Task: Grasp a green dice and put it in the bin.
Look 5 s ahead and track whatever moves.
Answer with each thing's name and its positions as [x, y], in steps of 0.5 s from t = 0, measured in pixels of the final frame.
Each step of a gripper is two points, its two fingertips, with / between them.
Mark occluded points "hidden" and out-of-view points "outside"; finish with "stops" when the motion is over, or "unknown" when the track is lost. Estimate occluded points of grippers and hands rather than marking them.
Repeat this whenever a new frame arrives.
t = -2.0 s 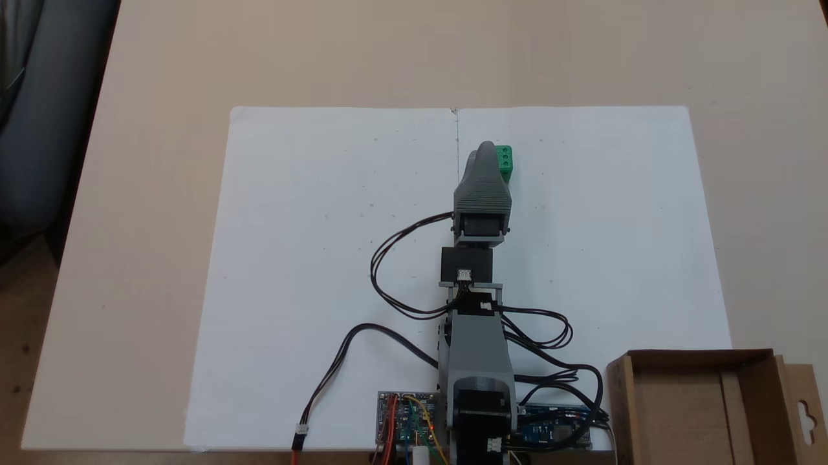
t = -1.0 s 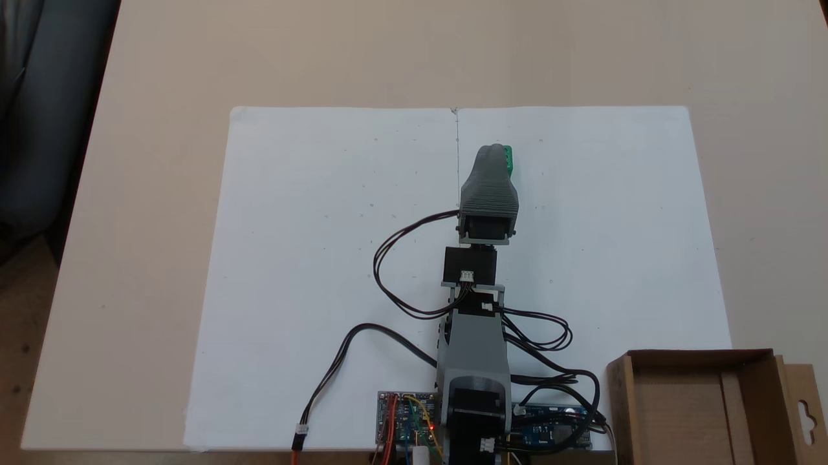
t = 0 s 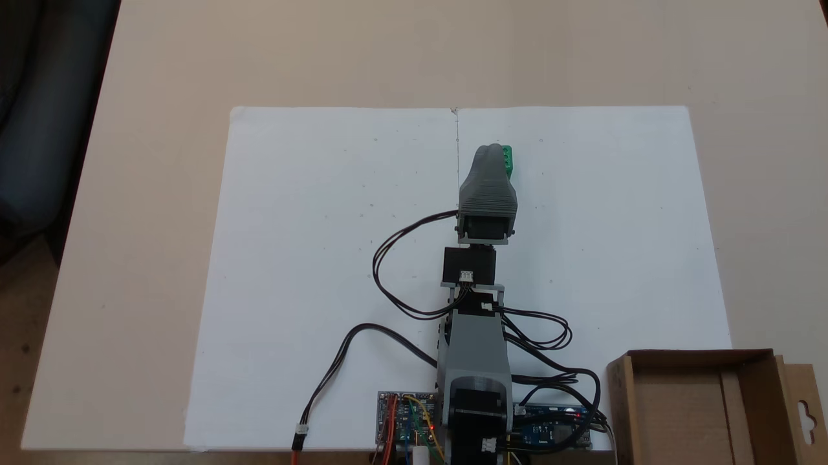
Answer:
gripper: [496, 168]/[487, 157] [494, 168]/[485, 157] [487, 149]/[477, 154] [489, 72]/[479, 105] [492, 43]/[481, 95] [482, 100]/[475, 157] [496, 83]/[490, 143] [503, 85]/[496, 143] [515, 84]/[507, 139] [504, 84]/[498, 138] [503, 68]/[501, 123]

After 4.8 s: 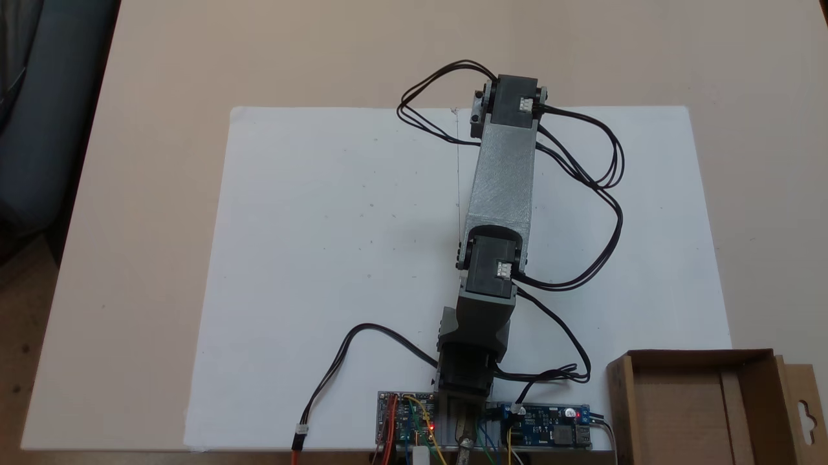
gripper: [502, 74]/[500, 129] [505, 71]/[503, 124] [503, 80]/[501, 131] [503, 78]/[501, 127] [502, 81]/[501, 130] [501, 86]/[500, 134] [503, 96]/[501, 142] [502, 97]/[501, 141] [496, 98]/[496, 141] [496, 97]/[496, 140] [507, 94]/[505, 136]

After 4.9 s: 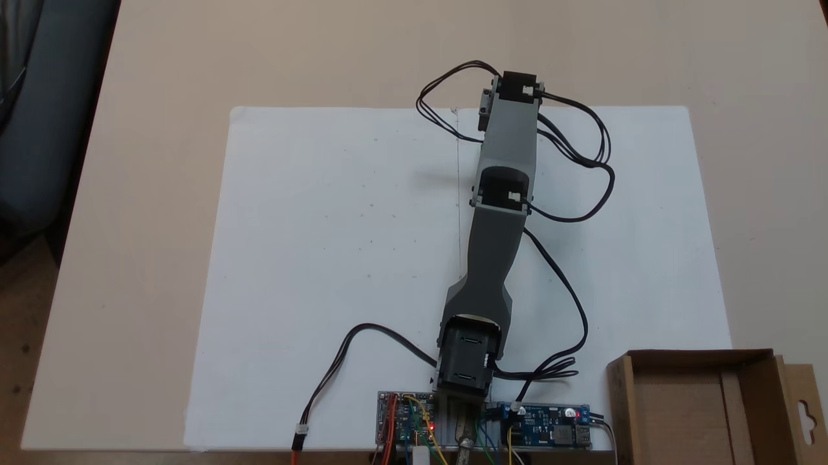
gripper: [503, 95]/[501, 137] [509, 97]/[507, 137] [507, 98]/[505, 138] [499, 98]/[498, 138] [498, 108]/[497, 137] [507, 107]/[505, 136] [508, 111]/[506, 135] [503, 103]/[501, 134] [498, 112]/[498, 133] [514, 104]/[512, 125] [599, 78]/[586, 103]

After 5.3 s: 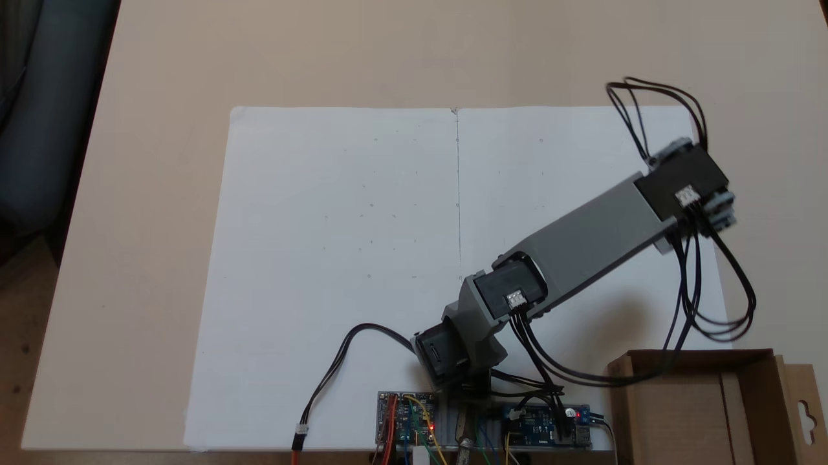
gripper: [728, 158]/[702, 176] outside/[793, 380] [795, 401]/[757, 400] outside/[757, 394] outside/[776, 176] [595, 12]/[572, 63] [514, 4]/[508, 52] [484, 38]/[482, 76] [466, 93]/[470, 119] [477, 113]/[480, 118] [473, 154]/[474, 153]

